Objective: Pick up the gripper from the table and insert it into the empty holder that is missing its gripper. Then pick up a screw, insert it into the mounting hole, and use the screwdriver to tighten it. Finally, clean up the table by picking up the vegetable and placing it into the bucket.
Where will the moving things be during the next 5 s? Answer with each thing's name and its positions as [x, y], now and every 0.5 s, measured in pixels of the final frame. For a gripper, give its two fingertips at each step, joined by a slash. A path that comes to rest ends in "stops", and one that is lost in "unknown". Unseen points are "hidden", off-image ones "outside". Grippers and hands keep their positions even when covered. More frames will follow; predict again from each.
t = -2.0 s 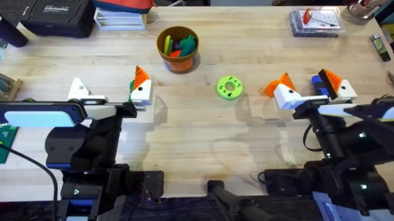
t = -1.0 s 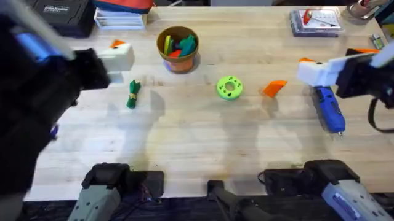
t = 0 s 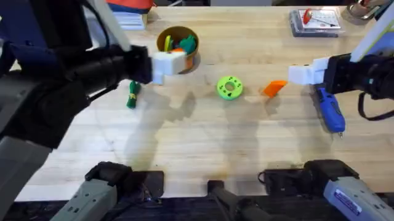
left gripper: [126, 48]/[183, 50] [147, 42]/[205, 60] [155, 55]/[209, 79] [158, 72]/[208, 102] [161, 83]/[208, 116] stops
right gripper: [292, 77]/[318, 71] [292, 77]/[318, 71] [292, 77]/[318, 71] [292, 77]/[318, 71] [292, 77]/[318, 71] [291, 78]/[315, 72] [282, 83]/[303, 77] [273, 88]/[292, 82] [268, 90]/[284, 84] [267, 94]/[280, 87] [272, 90]/[278, 86]

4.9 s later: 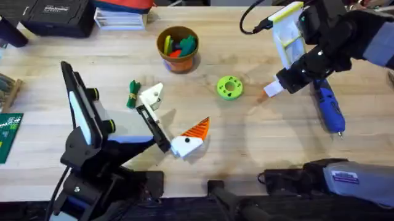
orange gripper finger: [272, 90] [284, 79] [290, 68] [237, 60] [213, 72] [189, 84] [173, 91] [171, 91] [168, 91] [168, 96] [168, 96]
right gripper: [269, 92]/[275, 88] [283, 81]/[289, 77] [289, 69]/[294, 66] [237, 60]/[239, 64] [213, 71]/[217, 76] [190, 81]/[195, 88] [175, 88]/[180, 95] [172, 87]/[178, 94] [168, 86]/[174, 95] [165, 88]/[172, 98] [165, 88]/[172, 98]

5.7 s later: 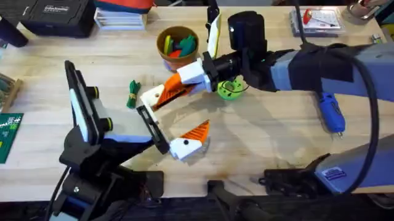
orange gripper finger: [169, 96] [171, 97] [180, 103] stops
small black screw: [229, 94] [229, 94] [229, 94] [229, 94] [229, 94] [229, 94] hidden hidden hidden hidden [178, 84]
left gripper: [164, 85]/[209, 120] [187, 88]/[210, 122] [198, 103]/[215, 137] stops
right gripper: [164, 88]/[172, 98] [166, 87]/[174, 97] [165, 85]/[177, 98] [185, 54]/[193, 68] [200, 74]/[210, 78] [214, 94]/[226, 89] [219, 97]/[229, 91] [223, 95]/[229, 90] [226, 92]/[230, 90] [203, 84]/[207, 83] [177, 82]/[180, 82]

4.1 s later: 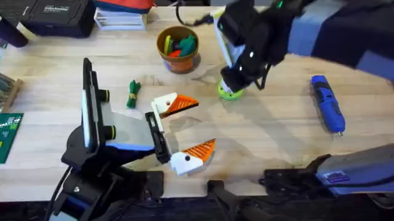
orange gripper finger: [180, 104] [180, 104] [180, 104] [180, 104] [180, 104] [180, 104] [180, 104] [180, 104] [181, 104] [184, 110] [189, 121]
small black screw: hidden hidden [175, 91] hidden hidden hidden hidden hidden [168, 104] [170, 109] [174, 121]
left gripper: [199, 103]/[215, 138] [199, 103]/[215, 138] [199, 103]/[215, 138] [199, 103]/[215, 138] [199, 103]/[215, 138] [199, 103]/[215, 138] [199, 103]/[215, 138] [199, 103]/[215, 138] [199, 104]/[215, 138] [201, 109]/[213, 132] [206, 119]/[207, 121]
right gripper: [227, 92]/[230, 90] [198, 82]/[201, 81] [174, 89]/[177, 88] [167, 102]/[170, 101] [166, 103]/[170, 102] [166, 106]/[168, 101] [162, 116]/[164, 94] [175, 113]/[184, 87] [225, 111]/[248, 89] [248, 137]/[259, 98] [257, 121]/[273, 88]

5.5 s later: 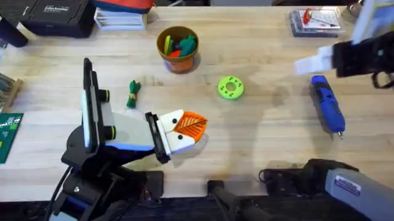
blue electric screwdriver: [328, 105] [328, 105] [328, 105] [328, 105] [328, 105] [330, 100] [347, 75] [341, 50] [305, 35] [229, 43] [176, 48]
right gripper: [299, 72]/[323, 64] [307, 86]/[332, 79] [313, 97]/[339, 91] [306, 99]/[339, 94] [308, 97]/[335, 94] [316, 90]/[334, 88] [334, 64]/[354, 62] [334, 34]/[353, 31] [302, 16]/[323, 8] [217, 31]/[240, 15] [157, 48]/[177, 30]

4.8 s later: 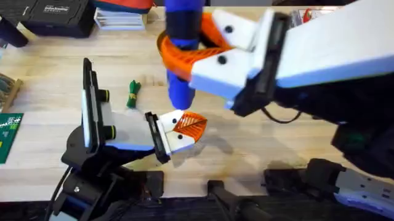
blue electric screwdriver: [183, 45] [165, 52] [164, 54] [163, 56] [161, 60] [164, 53] [169, 37] [212, 49] [265, 69] [262, 72] [262, 72]
right gripper: [163, 42]/[183, 26] [147, 56]/[167, 37] [145, 58]/[166, 38] [145, 59]/[165, 39] [144, 62]/[164, 42] [144, 48]/[168, 30] [146, 23]/[177, 8] [192, 44]/[214, 28] [249, 75]/[259, 59] [247, 80]/[257, 58] [244, 74]/[271, 41]

